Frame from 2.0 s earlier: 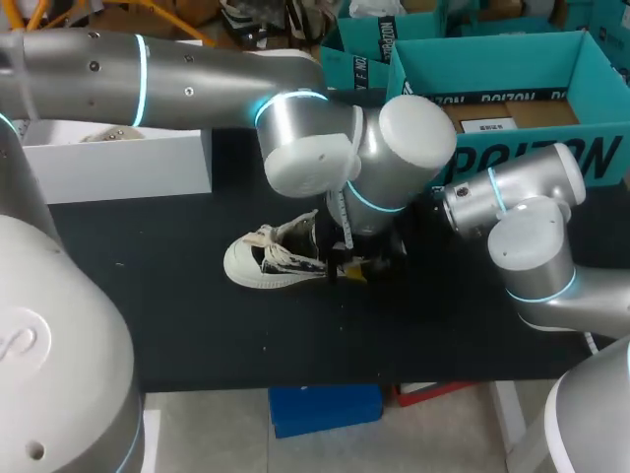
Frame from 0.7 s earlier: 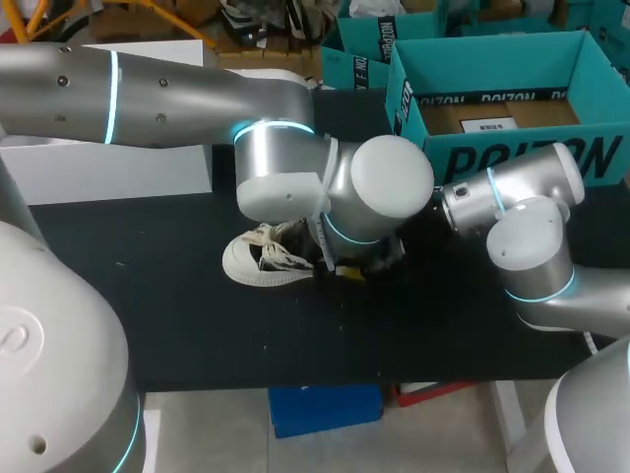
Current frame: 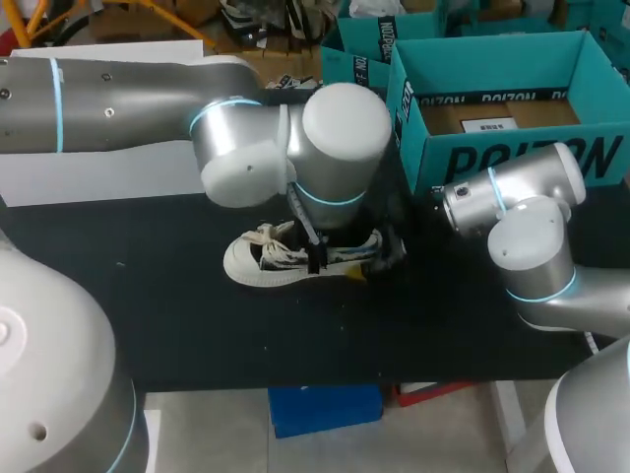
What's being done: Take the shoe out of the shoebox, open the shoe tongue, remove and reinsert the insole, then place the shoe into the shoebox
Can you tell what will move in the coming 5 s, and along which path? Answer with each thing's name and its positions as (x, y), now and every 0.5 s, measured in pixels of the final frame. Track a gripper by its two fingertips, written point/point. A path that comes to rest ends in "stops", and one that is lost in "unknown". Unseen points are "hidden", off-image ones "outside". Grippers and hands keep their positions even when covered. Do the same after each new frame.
blue and white insole: (309, 256) (312, 252) (319, 249) (323, 248) (326, 248) (329, 248) (331, 248) (334, 244) (342, 229) (350, 214) (360, 193)
robot's left gripper: (308, 258)/(308, 258) (304, 250)/(304, 250) (314, 247)/(314, 247) (331, 239)/(330, 254) (354, 224)/(345, 259) (359, 238)/(353, 268) (367, 235)/(365, 256) (365, 242)/(364, 246) (368, 234)/(367, 238) (375, 203)/(375, 206) (380, 170)/(379, 173)

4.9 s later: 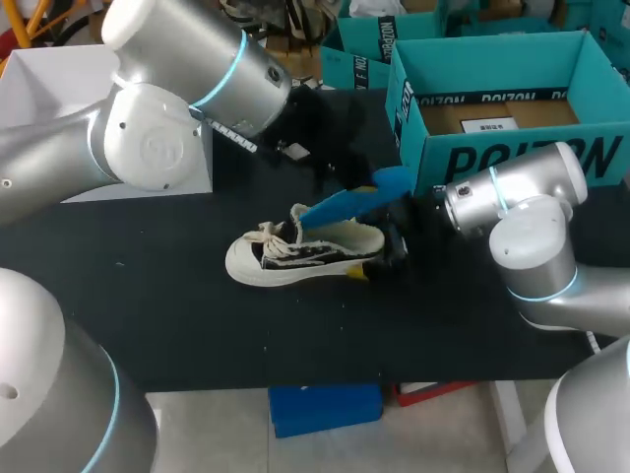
blue and white insole: (356, 199) (375, 169) (376, 167) (366, 168) (360, 165) (357, 167) (353, 169) stops
robot's left gripper: (378, 179)/(377, 182) (388, 142)/(387, 146) (382, 141)/(381, 144) (366, 129)/(366, 132) (346, 120)/(346, 122) (337, 123)/(336, 124) (333, 124)/(332, 126) stops
robot's right gripper: (344, 272)/(341, 238) (344, 272)/(341, 238) (344, 272)/(341, 238) (344, 272)/(341, 238) (344, 272)/(341, 238) (344, 272)/(341, 238) (344, 272)/(341, 238) (345, 272)/(341, 238) (363, 263)/(356, 224) (368, 250)/(360, 212) (359, 246)/(351, 208)

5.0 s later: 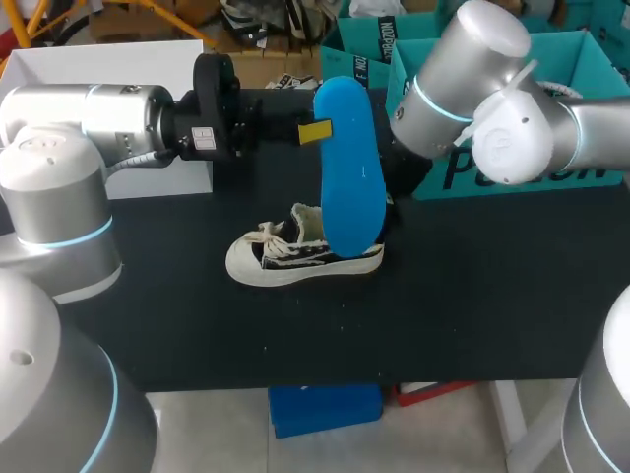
robot's right gripper: (359, 246)/(351, 208) (352, 244)/(343, 207) (346, 245)/(338, 209) (344, 244)/(336, 208) (354, 245)/(347, 207) (361, 249)/(354, 210) (367, 254)/(362, 215) (371, 259)/(367, 220) (370, 262)/(365, 224) (373, 264)/(368, 226) (368, 247)/(361, 209)

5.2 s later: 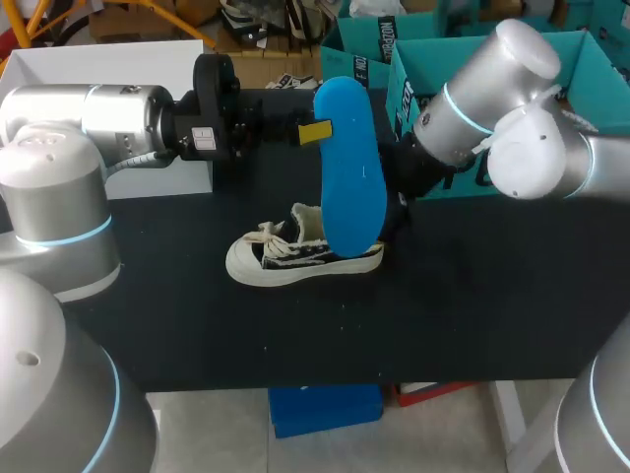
black and white canvas sneaker: (305, 249) (305, 249) (305, 249) (305, 249) (305, 249) (305, 248) (307, 235) (310, 219) (312, 205) (314, 193) (316, 196)
robot's right gripper: (365, 242)/(356, 205) (351, 236)/(342, 200) (336, 236)/(328, 203) (327, 231)/(320, 207) (318, 234)/(313, 217) (317, 230)/(317, 229) (317, 230)/(317, 229) (318, 212)/(317, 212) (327, 185)/(327, 185) (335, 177)/(336, 176) (329, 182)/(329, 181)

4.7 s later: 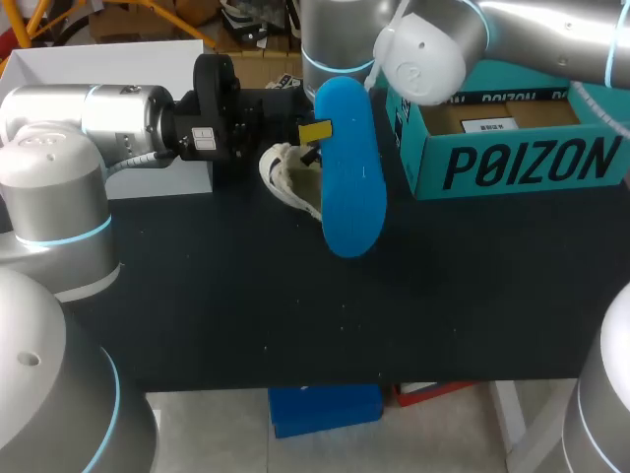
black and white canvas sneaker: (314, 188) (318, 201) (320, 210) (326, 217) (330, 220) stops
robot's right gripper: (333, 177)/(334, 177) (330, 189)/(331, 189) (335, 204)/(336, 204) (338, 212)/(338, 213) (336, 212)/(356, 213) (337, 198)/(383, 204) (358, 178)/(398, 192) (360, 166)/(395, 183) (362, 158)/(393, 179) (367, 148)/(389, 175) (361, 144)/(372, 177)

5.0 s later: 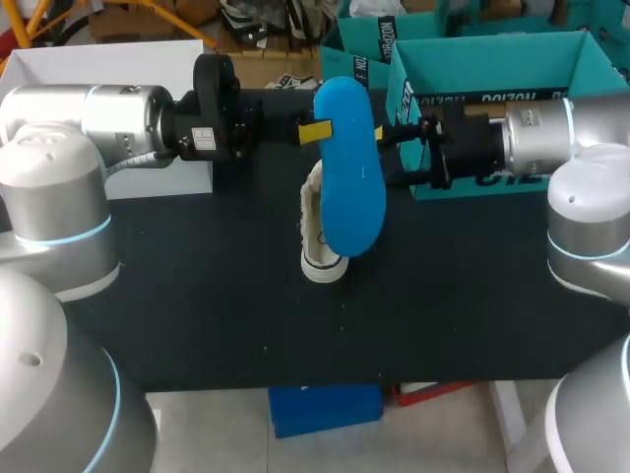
blue and white insole: (351, 169) (348, 167) (334, 184) (330, 183) (325, 181) (330, 195) (323, 226) (312, 236) (317, 217) (324, 200) (326, 194)
robot's left gripper: (331, 124)/(330, 126) (331, 131)/(331, 133) (327, 168)/(327, 171) (322, 182)/(321, 185) (319, 177)/(318, 181) (327, 195)/(326, 198) (317, 256)/(316, 258) (304, 274)/(304, 276) (310, 259)/(309, 260) (318, 233)/(318, 234) (321, 233)/(320, 234)

